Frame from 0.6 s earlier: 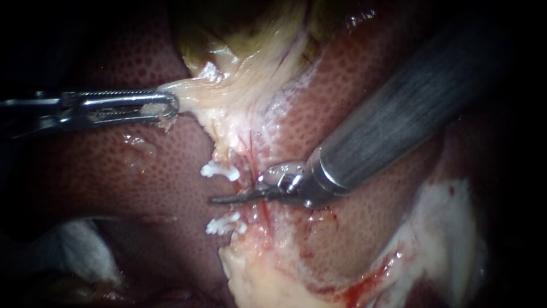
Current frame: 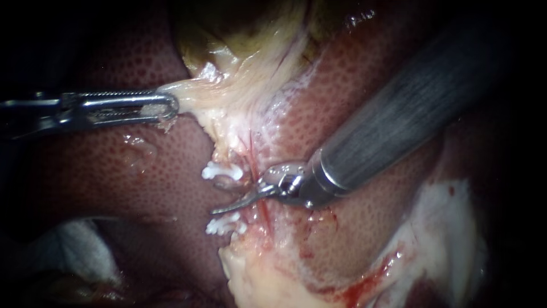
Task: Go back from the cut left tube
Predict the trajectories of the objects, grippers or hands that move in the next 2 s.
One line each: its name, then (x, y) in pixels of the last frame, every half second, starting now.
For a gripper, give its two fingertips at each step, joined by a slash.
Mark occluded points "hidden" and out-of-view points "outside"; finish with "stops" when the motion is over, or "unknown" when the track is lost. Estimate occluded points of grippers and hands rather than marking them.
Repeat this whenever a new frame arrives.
gallbladder with clipped duct: (244, 62) (244, 62) (244, 62) (249, 61) (255, 60)
left gripper: (176, 102)/(177, 110) (176, 101)/(177, 110) (175, 100)/(176, 109) (201, 111)/(202, 120) (234, 125)/(235, 134)
right gripper: (212, 210)/(213, 212) (222, 222)/(224, 225) (298, 183)/(300, 214) (319, 169)/(322, 208) (326, 162)/(331, 202)

